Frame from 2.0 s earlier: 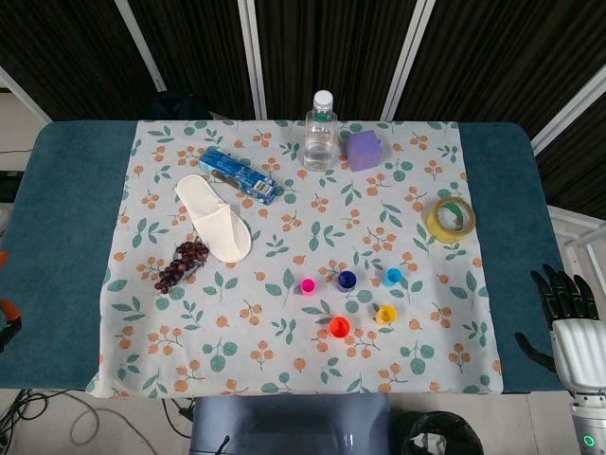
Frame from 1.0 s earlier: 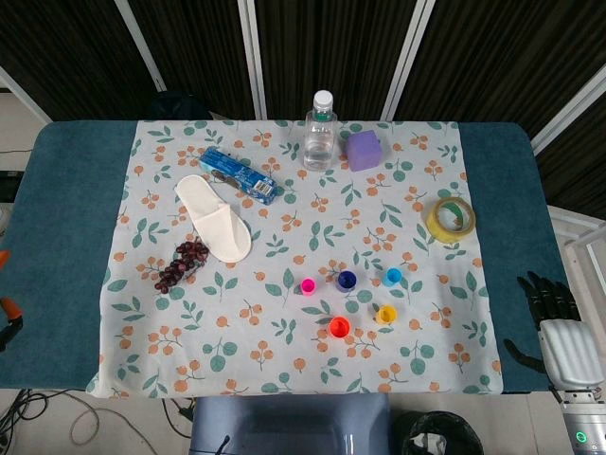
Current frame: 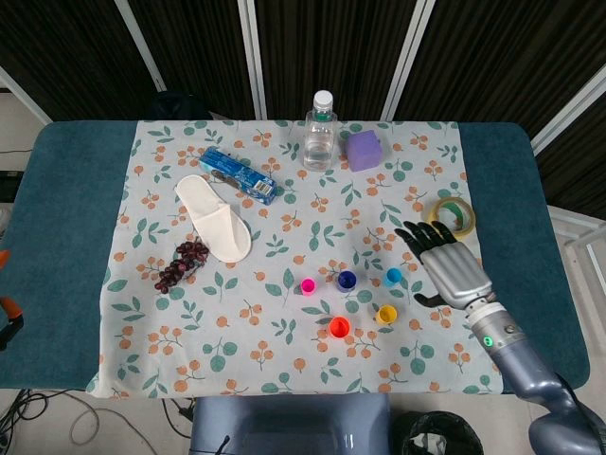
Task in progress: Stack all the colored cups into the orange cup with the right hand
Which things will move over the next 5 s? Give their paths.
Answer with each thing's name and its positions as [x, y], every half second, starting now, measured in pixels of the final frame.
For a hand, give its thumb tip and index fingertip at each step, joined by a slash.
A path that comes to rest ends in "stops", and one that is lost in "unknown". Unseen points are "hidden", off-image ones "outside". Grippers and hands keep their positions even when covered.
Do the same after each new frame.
dark blue cup: [347, 282] [347, 282] [347, 282] [347, 282] [347, 282] [346, 281] [345, 280] [347, 279] [355, 312] [346, 324] [344, 325]
right robot hand, silver with black fingers: [416, 296]/[397, 230] [364, 299]/[347, 254] [350, 292]/[340, 258] [349, 293]/[340, 261] [348, 291]/[340, 263] [347, 290]/[342, 267] [347, 289]/[342, 267] [350, 289]/[344, 267] [360, 324]/[349, 300] [349, 336]/[339, 313] [348, 336]/[338, 314]

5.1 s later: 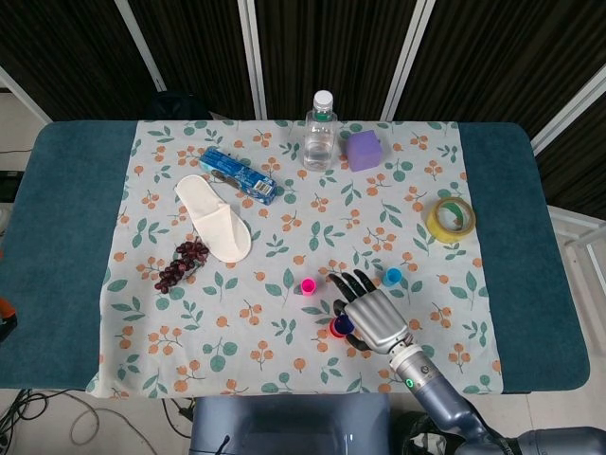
right robot hand, silver with black fingers: [347, 337]/[338, 314] [351, 339]/[333, 299] [361, 330]/[339, 278] [381, 318]/[362, 265] [394, 322]/[376, 270] [397, 327]/[382, 284] [398, 327]/[387, 293] [395, 326]/[385, 296] [391, 327]/[383, 299] [390, 326]/[383, 302] [389, 326]/[383, 304]

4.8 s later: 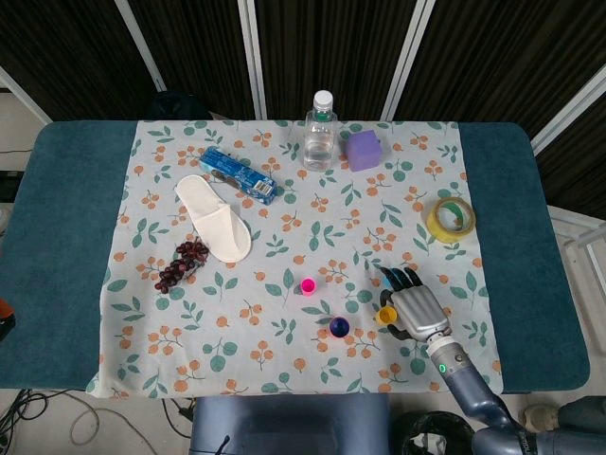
yellow cup: [385, 315] [384, 314] [368, 317] [346, 322] [344, 326] [346, 328] [339, 327] stops
right robot hand, silver with black fingers: [389, 326]/[383, 304] [388, 325]/[383, 303] [372, 329]/[365, 306] [351, 334]/[343, 311] [348, 337]/[340, 314] [350, 339]/[341, 317] [359, 336]/[336, 283] [388, 286]/[375, 237] [396, 286]/[386, 248] [399, 288]/[393, 258] [397, 289]/[392, 263]

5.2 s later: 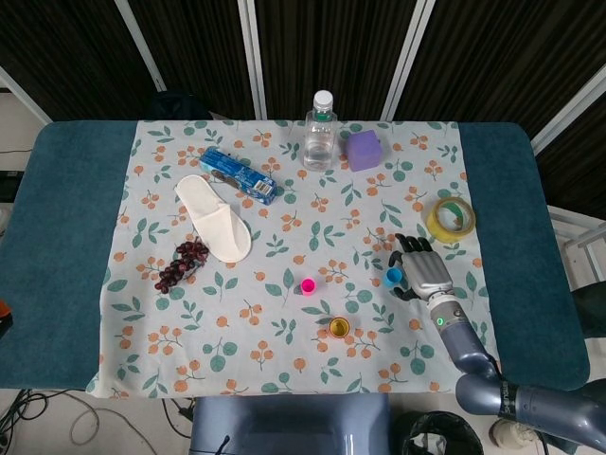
light blue cup: [392, 277] [392, 277] [392, 277] [385, 279] [375, 316] [362, 330] [351, 332] [345, 329] [342, 328] stops
right robot hand, silver with black fingers: [396, 289]/[391, 264] [394, 287]/[390, 266] [393, 286]/[390, 267] [386, 288]/[383, 268] [378, 327]/[372, 305] [366, 341]/[360, 319] [355, 343]/[348, 321] [348, 341]/[343, 319] [347, 339]/[336, 305] [345, 329]/[328, 278] [335, 308]/[320, 263]

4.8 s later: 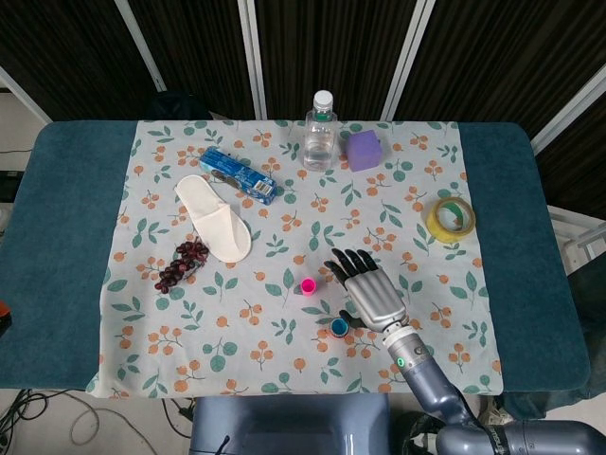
pink cup: [308, 286] [308, 286] [308, 286] [308, 286] [308, 286] [308, 286] [315, 292] [335, 313] [347, 327] [343, 327] [339, 327]
right robot hand, silver with black fingers: [342, 313]/[326, 264] [324, 301]/[312, 262] [320, 300]/[311, 271] [313, 298]/[307, 275] [310, 296]/[305, 277] [309, 295]/[304, 277] [316, 301]/[311, 282] [337, 323]/[330, 303] [349, 338]/[343, 318] [345, 338]/[339, 318] [355, 343]/[337, 292]

